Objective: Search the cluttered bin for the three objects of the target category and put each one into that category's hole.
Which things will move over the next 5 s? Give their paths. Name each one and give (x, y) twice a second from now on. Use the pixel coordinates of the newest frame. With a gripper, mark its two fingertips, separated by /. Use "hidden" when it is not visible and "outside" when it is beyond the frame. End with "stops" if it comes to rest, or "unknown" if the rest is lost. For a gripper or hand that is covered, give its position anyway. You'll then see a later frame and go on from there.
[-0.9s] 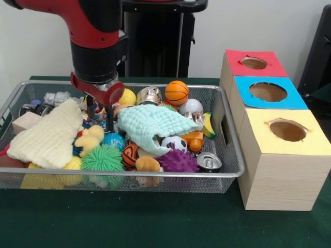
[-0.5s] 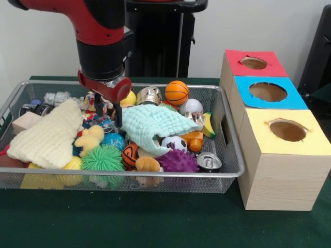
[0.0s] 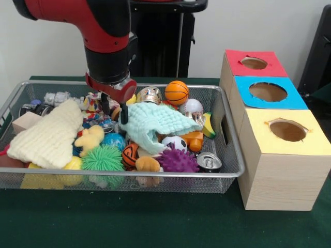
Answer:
cream knitted cloth: (49, 137) (49, 137) (48, 137) (47, 137) (39, 137) (31, 136) (23, 137) (32, 137) (35, 137) stops
mint green cloth: (155, 125) (157, 123) (154, 125) (152, 125) (149, 126) stops
crushed clear plastic bottle: (101, 125) (100, 128) (94, 128) (87, 126) (77, 126) (72, 124) (56, 120) (47, 149) (46, 158) stops
crumpled multicolored paper: (97, 105) (95, 109) (92, 111) (86, 110) (77, 107) (74, 105) (71, 102) (87, 88) (92, 85) stops
blue globe ball: (113, 144) (113, 145) (113, 145) (112, 146) (109, 144) (107, 142) (106, 141) (109, 139) stops
gripper: (120, 121)/(106, 114) (123, 127)/(109, 120) (120, 137)/(105, 131) (113, 138)/(97, 131) (94, 140)/(78, 133) (89, 138)/(72, 131) (74, 130)/(57, 121) (54, 119)/(36, 108) (55, 120)/(38, 110) (63, 132)/(46, 123) (68, 145)/(51, 137)

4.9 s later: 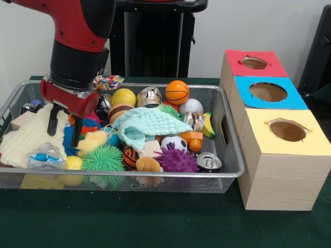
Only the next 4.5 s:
gripper: (67, 144)/(51, 136) (74, 148)/(57, 141) (77, 161)/(59, 153) (74, 171)/(57, 163) (71, 173)/(55, 164) (71, 170)/(56, 161) (68, 149)/(53, 139) (59, 143)/(45, 133) (10, 141)/(0, 131) outside

